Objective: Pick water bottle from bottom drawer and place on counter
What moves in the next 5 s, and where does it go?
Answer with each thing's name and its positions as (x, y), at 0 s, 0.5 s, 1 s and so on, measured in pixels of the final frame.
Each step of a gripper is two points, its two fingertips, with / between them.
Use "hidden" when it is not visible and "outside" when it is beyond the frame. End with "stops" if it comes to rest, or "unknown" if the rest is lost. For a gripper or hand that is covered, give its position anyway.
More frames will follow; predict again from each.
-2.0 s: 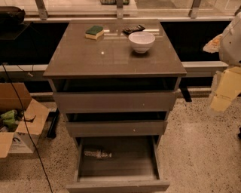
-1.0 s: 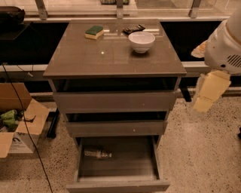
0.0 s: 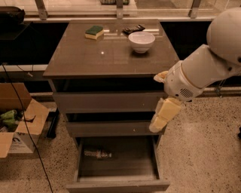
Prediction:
robot gripper: (153, 130)/(154, 78) (147, 133)/(151, 84) (142, 136)/(148, 91) (133, 144)/(139, 102) (123, 152)/(130, 114) (116, 158)/(124, 123) (115, 162)/(123, 128) (108, 170)/(117, 141) (104, 175)/(114, 148) (103, 177)/(112, 153) (102, 176)/(110, 155)

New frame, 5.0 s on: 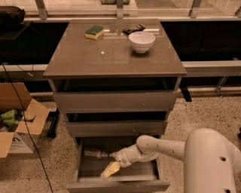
clear plastic water bottle: (97, 153) (97, 153) (97, 153) (97, 153) (97, 153) (97, 153) (97, 153) (95, 154) (93, 154) (97, 149) (101, 144)
robot gripper: (102, 176)/(110, 155) (100, 173)/(110, 151) (97, 169)/(110, 148) (95, 165)/(109, 146) (93, 163)/(106, 145) (92, 161)/(104, 145) (90, 162)/(102, 147) (92, 163)/(100, 151) (93, 163)/(98, 154) (97, 158)/(104, 150) (102, 154)/(110, 146)

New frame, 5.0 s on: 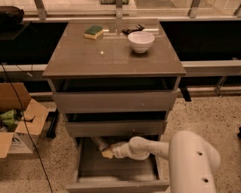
clear plastic water bottle: (101, 144) (103, 154) (103, 173) (100, 177) (94, 172) (87, 177) (66, 188) (56, 191) (65, 171) (82, 138) (98, 101)
robot gripper: (102, 154)/(110, 146) (106, 162)/(113, 153) (110, 182)/(114, 170) (108, 187)/(111, 171) (103, 183)/(104, 165) (97, 189)/(97, 167) (80, 191)/(78, 172) (73, 191)/(72, 176) (81, 175)/(80, 157) (96, 148)/(95, 127) (110, 113)/(109, 92)

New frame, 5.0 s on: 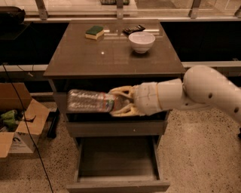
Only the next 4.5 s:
clear plastic water bottle: (98, 101) (99, 85) (98, 75) (96, 74) (94, 66) (93, 56) (93, 45) (92, 46) (90, 46) (92, 47)
robot gripper: (110, 113)/(109, 92) (112, 97)/(111, 76) (111, 87)/(110, 67) (110, 87)/(109, 66) (108, 77)/(106, 57) (108, 67)/(105, 47) (107, 56)/(104, 37) (103, 57)/(103, 40) (99, 57)/(102, 42) (99, 58)/(103, 39)

